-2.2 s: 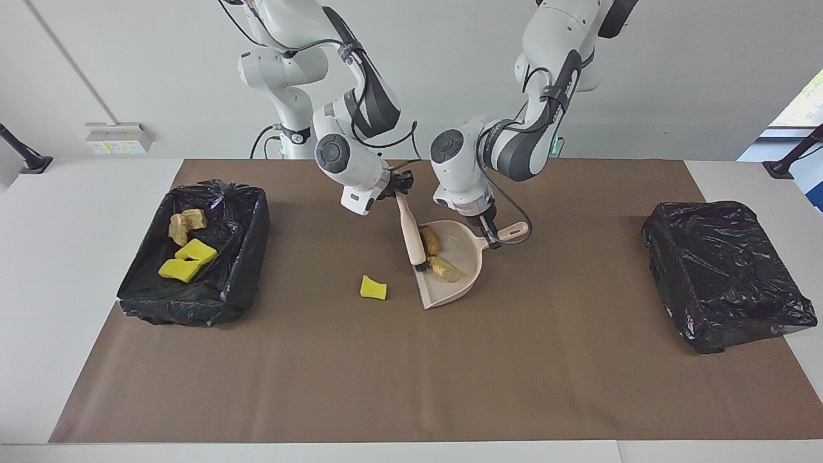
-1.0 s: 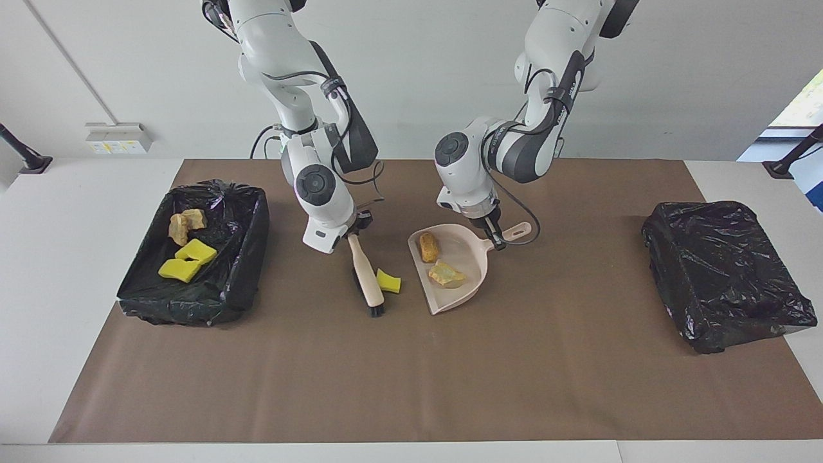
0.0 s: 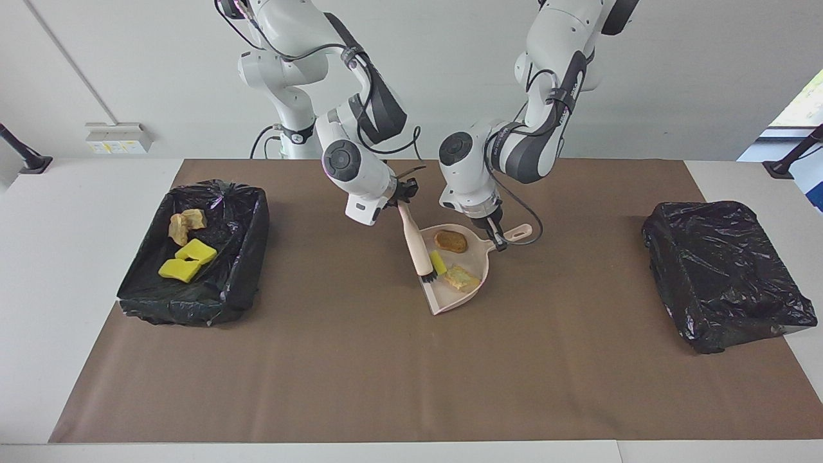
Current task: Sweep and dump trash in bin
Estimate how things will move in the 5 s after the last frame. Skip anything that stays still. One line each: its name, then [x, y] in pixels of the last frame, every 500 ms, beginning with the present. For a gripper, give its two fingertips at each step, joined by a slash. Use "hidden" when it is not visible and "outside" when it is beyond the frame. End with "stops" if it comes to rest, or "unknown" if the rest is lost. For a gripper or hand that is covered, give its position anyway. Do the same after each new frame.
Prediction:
wooden-handled brush: [415, 242] [382, 220] [370, 207] [395, 192] [424, 194] [432, 202] stops
pink dustpan: [459, 264] [459, 261] [478, 254] [571, 243] [667, 230] [740, 233] [771, 240] [785, 241] [792, 231] [730, 240] [644, 254]
yellow sponge piece: [437, 262] [432, 266] [450, 257] [546, 246] [649, 232] [719, 232] [725, 247] [712, 261] stops
orange-brown nugget: [450, 240] [453, 239] [471, 230] [558, 218] [649, 206] [726, 208] [731, 223] [708, 238] [693, 246] stops
pale bread piece: [462, 278] [463, 276] [480, 269] [580, 258] [686, 243] [761, 247] [761, 264] [740, 279] [737, 287] stops
robot's left gripper: [498, 241]/[502, 249] [501, 242]/[505, 250] [524, 232]/[528, 242] [621, 216]/[629, 225] [715, 202]/[727, 210] [810, 201]/outside outside outside outside outside [691, 206]/[704, 214]
robot's right gripper: [397, 204]/[406, 200] [362, 178]/[371, 175] [359, 157]/[368, 156] [391, 156]/[400, 155] [423, 161]/[431, 160] [426, 169]/[434, 168] [427, 174]/[435, 173] [413, 184]/[443, 181] [388, 206]/[423, 205] [354, 218]/[391, 220] [254, 200]/[298, 202]

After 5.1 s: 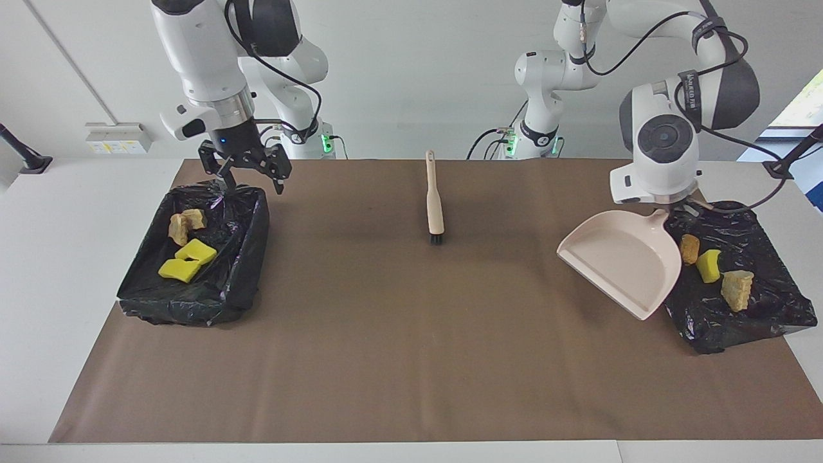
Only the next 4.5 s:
pink dustpan: [625, 257] [546, 274] [484, 298] [455, 320] [448, 328] [442, 329] stops
robot's left gripper: [663, 208]/[676, 216] [559, 225]/[571, 229] [487, 246]/[499, 248] [457, 275]/[469, 275] [444, 280]/[456, 281] [438, 279]/[455, 280] [458, 254]/[497, 253] [541, 205]/[584, 206] [605, 159]/[650, 161] [639, 126]/[687, 130]
robot's right gripper: [237, 190]/[281, 193] [174, 142]/[221, 144] [175, 149]/[221, 151] stops

